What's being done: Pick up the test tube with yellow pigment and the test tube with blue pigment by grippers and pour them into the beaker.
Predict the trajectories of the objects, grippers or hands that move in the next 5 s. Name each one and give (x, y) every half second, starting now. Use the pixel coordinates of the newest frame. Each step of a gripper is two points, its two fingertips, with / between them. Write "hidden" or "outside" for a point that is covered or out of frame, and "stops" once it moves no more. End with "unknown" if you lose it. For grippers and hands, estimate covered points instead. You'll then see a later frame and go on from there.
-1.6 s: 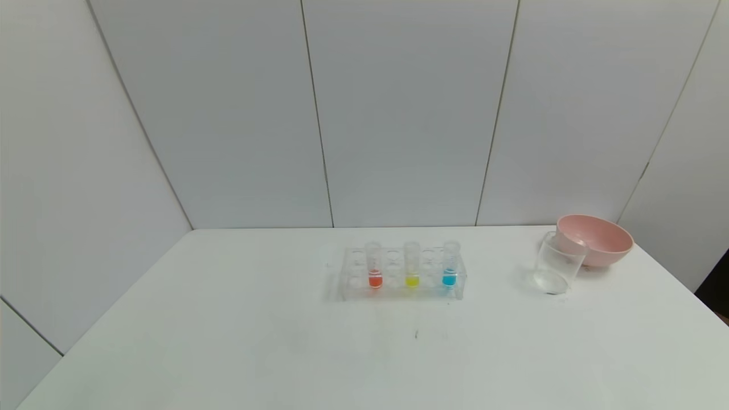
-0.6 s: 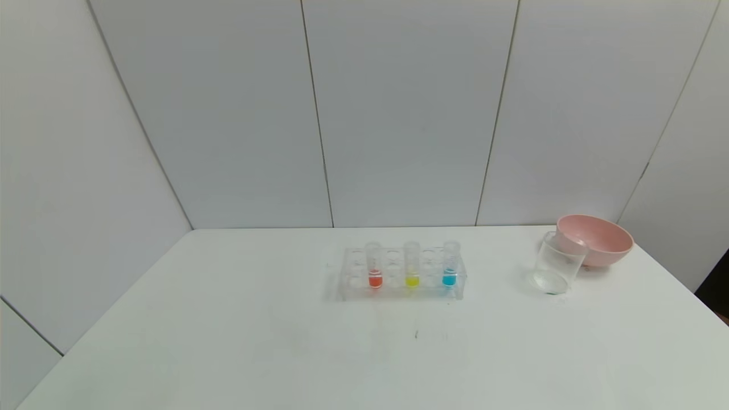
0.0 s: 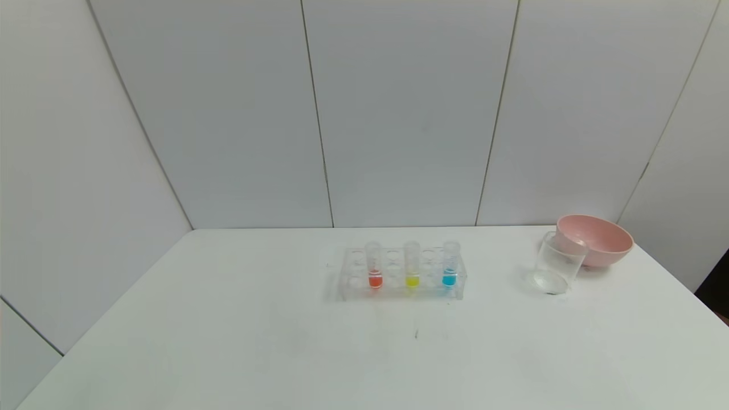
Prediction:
robot's right gripper: outside (728, 339)/outside (600, 278)/(666, 276) (481, 311)/(545, 303) (415, 306)/(474, 297) (394, 280)/(450, 273) (387, 260)/(440, 256) (385, 256)/(435, 252) (388, 256)/(431, 252) (403, 258)/(415, 256) (404, 245)/(417, 244)

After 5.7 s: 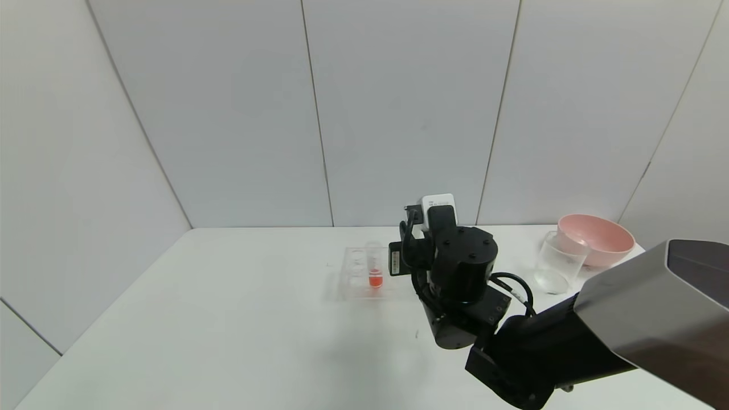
test tube with yellow pigment: hidden (429, 248) (510, 249) (596, 247) (622, 226) (638, 232) (634, 228) (630, 226) (626, 225) (625, 230) (624, 234)
robot's right gripper: (403, 223)/(417, 221) (413, 235)/(427, 230) (505, 256)/(512, 248) (600, 241)/(605, 233) (620, 218)/(626, 211) (634, 228)/(637, 219) (626, 225)/(629, 215) (624, 222)/(626, 211) (614, 223)/(615, 212) (611, 233)/(612, 221) (607, 237)/(607, 225)

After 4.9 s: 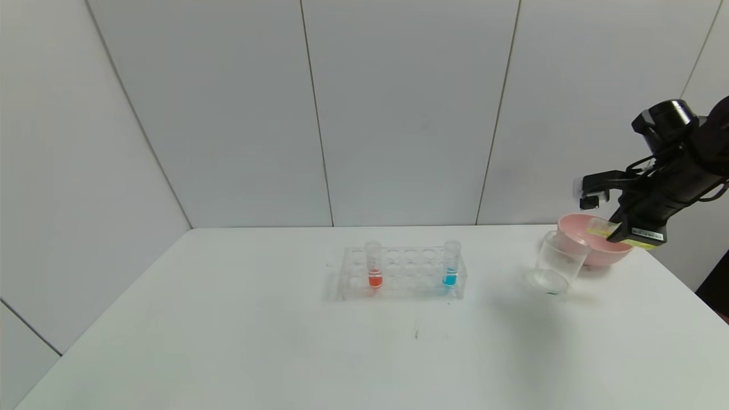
test tube with yellow pigment: (624, 235) (620, 234) (618, 233) (622, 228) (622, 225) (619, 223) (600, 214) (596, 183) (623, 174) (641, 197) (643, 209)
robot's right gripper: (608, 236)/(609, 224) (607, 236)/(607, 223) (607, 238)/(606, 225) (610, 232)/(608, 219) (607, 230)/(603, 217) (606, 228)/(603, 215) (587, 217)/(588, 204) (589, 171)/(596, 166) (623, 162)/(633, 160) (666, 205)/(677, 204) (643, 194)/(653, 194)

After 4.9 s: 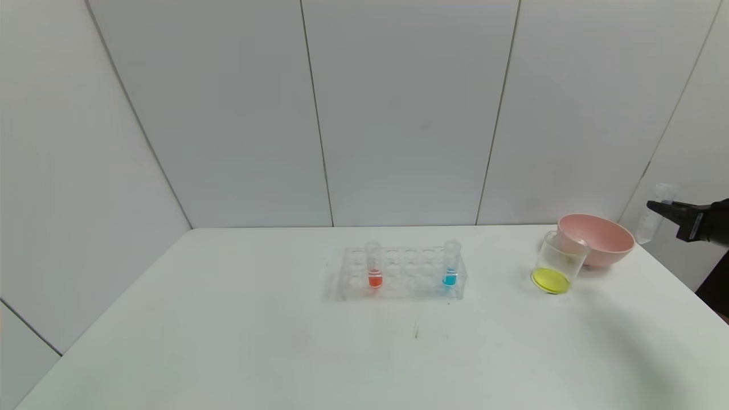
test tube with yellow pigment: (654, 213) (616, 199) (598, 210) (590, 236) (589, 241) hidden hidden hidden (589, 241) stops
robot's right gripper: (653, 203)/(663, 202) (614, 188)/(623, 187) (597, 196)/(610, 195) (587, 194)/(614, 193) (560, 191)/(594, 190) (533, 221)/(581, 220) (518, 283)/(584, 280) (464, 314)/(532, 311) (431, 302)/(493, 295) (423, 272)/(476, 268) (420, 261)/(470, 256)

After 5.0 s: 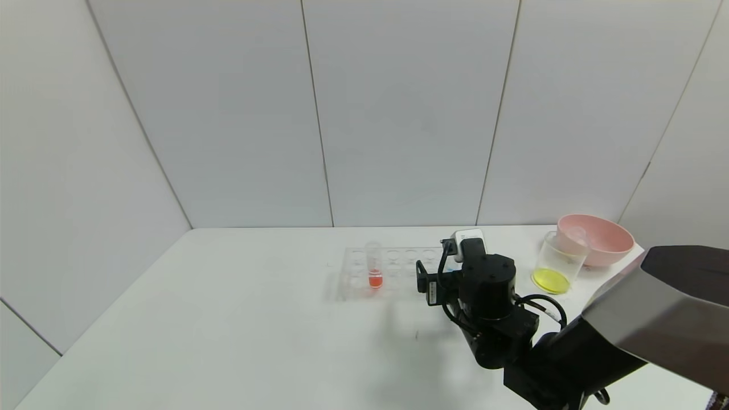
test tube with blue pigment: hidden hidden hidden hidden hidden (461, 243) (491, 247) (582, 244) (655, 234) (660, 231) (649, 231)
robot's right gripper: (420, 261)/(470, 256) (423, 255)/(470, 251) (436, 252)/(459, 250) (442, 247)/(455, 246) (448, 225)/(461, 224) (450, 219)/(464, 218) (459, 229)/(471, 224) (583, 234)/(588, 228) (665, 214)/(670, 208) (655, 229)/(659, 224) (628, 229)/(631, 221)

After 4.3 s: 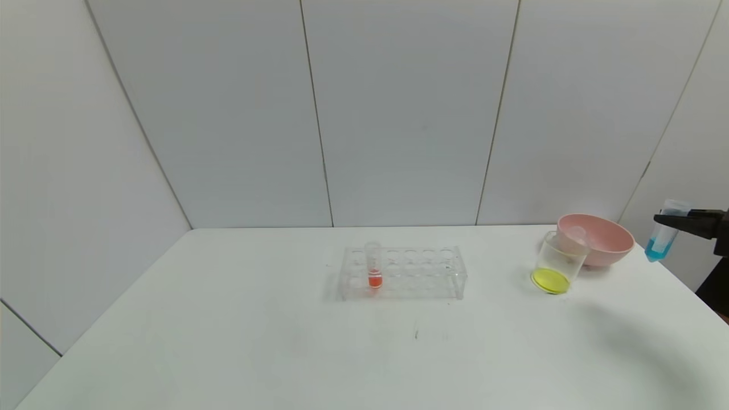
test tube with blue pigment: (665, 231) (654, 231) (643, 230) (632, 230) (619, 226) (623, 232) (623, 230) (617, 230) (620, 222) (610, 213) (582, 221)
robot's right gripper: (663, 217)/(667, 212) (640, 229)/(643, 222) (622, 231)/(625, 222) (609, 226)/(613, 216) (600, 225)/(602, 214) (604, 233)/(605, 221) (602, 234)/(602, 222) (601, 236)/(600, 223) (604, 228)/(600, 215) (600, 220)/(594, 208) (576, 227)/(574, 214)

